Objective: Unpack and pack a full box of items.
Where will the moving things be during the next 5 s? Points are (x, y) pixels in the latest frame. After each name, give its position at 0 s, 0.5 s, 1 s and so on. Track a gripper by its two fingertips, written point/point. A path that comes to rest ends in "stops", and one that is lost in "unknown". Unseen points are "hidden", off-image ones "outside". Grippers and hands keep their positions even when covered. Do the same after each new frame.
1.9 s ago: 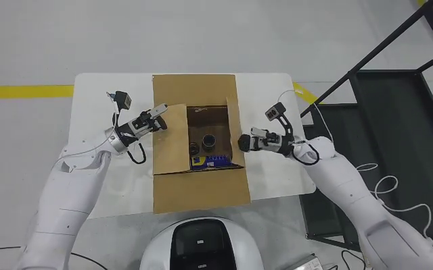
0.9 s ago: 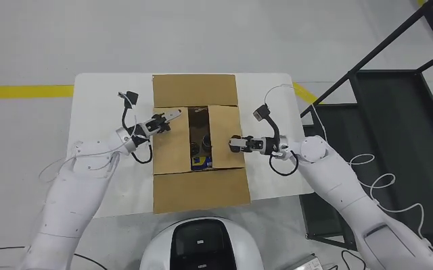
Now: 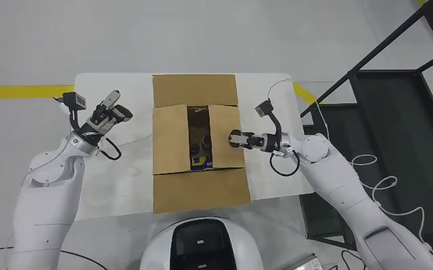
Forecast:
brown cardboard box: (198, 141) (198, 141) (198, 141) (198, 137) (197, 131) (197, 131) (197, 131) (198, 134) (198, 138) stops
robot's left gripper: (130, 107)/(117, 93) (124, 110)/(110, 94) (123, 109)/(109, 93) (121, 110)/(108, 93) (129, 101)/(121, 78) (139, 93)/(132, 68) (154, 89)/(146, 62) (157, 87)/(144, 64) (167, 109)/(160, 94) (166, 117)/(162, 107) (161, 113)/(155, 105)
robot's right gripper: (232, 139)/(228, 137) (267, 151)/(261, 153) (243, 185)/(243, 185) (250, 169)/(237, 173) (240, 155)/(230, 156) (236, 150)/(230, 149) (235, 151)/(230, 150) (236, 147)/(231, 147) (239, 138)/(234, 138) (234, 124)/(233, 129) (231, 119)/(235, 128)

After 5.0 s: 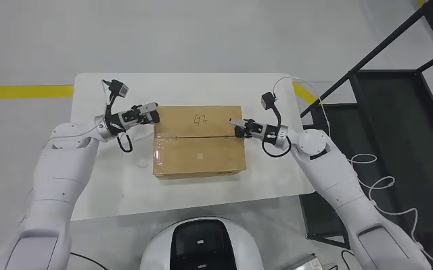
robot's left gripper: (161, 113)/(155, 105) (141, 115)/(124, 104) (135, 121)/(117, 109) (136, 124)/(119, 112) (133, 132)/(113, 120) (126, 152)/(100, 140) (126, 152)/(100, 140) (127, 156)/(102, 140) (133, 151)/(110, 136) (134, 152)/(112, 135) (134, 149)/(116, 135)
robot's right gripper: (231, 119)/(235, 128) (224, 127)/(230, 136) (224, 122)/(230, 133) stops

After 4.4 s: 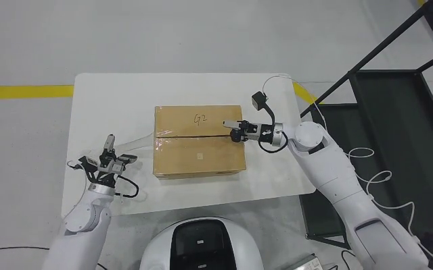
clear tape strip: (122, 148) (121, 143) (121, 139) (125, 134) (147, 130) (162, 135) (170, 139) stops
robot's left gripper: (132, 151)/(110, 135) (135, 151)/(115, 136) (122, 138)/(120, 138) (138, 128)/(138, 127) (165, 125)/(165, 125) (177, 131)/(177, 131) (181, 134)/(182, 134) (179, 138)/(195, 134) (189, 135)/(196, 133) (165, 144)/(154, 144) (137, 138)/(121, 131)

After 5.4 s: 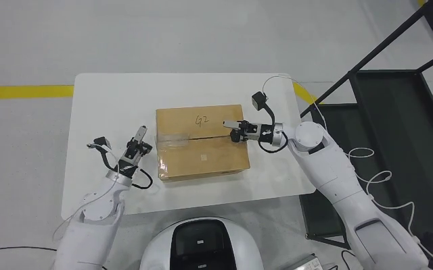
clear tape strip: (173, 140) (178, 138) (183, 136) (183, 135) (175, 136) (182, 137) (189, 138) (195, 138) (197, 138) (198, 137) (200, 137)
robot's left gripper: (147, 140)/(144, 127) (154, 135)/(150, 124) (171, 128)/(171, 120) (182, 124)/(184, 114) (156, 131)/(137, 120) (167, 136)/(150, 118) (185, 129)/(176, 112) (182, 129)/(172, 111) (175, 131)/(162, 113) (131, 139)/(98, 127) (107, 148)/(69, 135)
robot's right gripper: (224, 122)/(230, 133) (224, 122)/(230, 133) (224, 122)/(230, 133) (224, 122)/(230, 133) (224, 122)/(230, 133) (224, 122)/(230, 133) (226, 129)/(227, 139) (213, 130)/(213, 138) (205, 126)/(209, 135) (212, 122)/(214, 129) (205, 129)/(209, 134)

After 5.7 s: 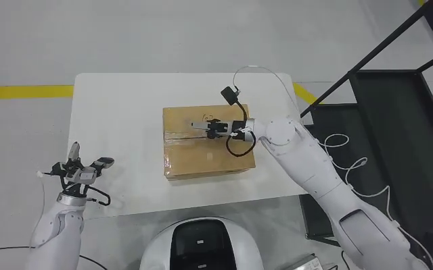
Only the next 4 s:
robot's left gripper: (110, 155)/(74, 143) (108, 156)/(72, 145) (110, 157)/(74, 146) (91, 159)/(50, 152) (83, 161)/(39, 155) (77, 157)/(34, 150) stops
robot's right gripper: (192, 124)/(206, 129) (220, 119)/(233, 126) (214, 123)/(225, 127) (170, 129)/(188, 134) (156, 131)/(174, 135) (159, 130)/(178, 135) (180, 126)/(198, 132) (208, 118)/(223, 128) (235, 118)/(247, 130)

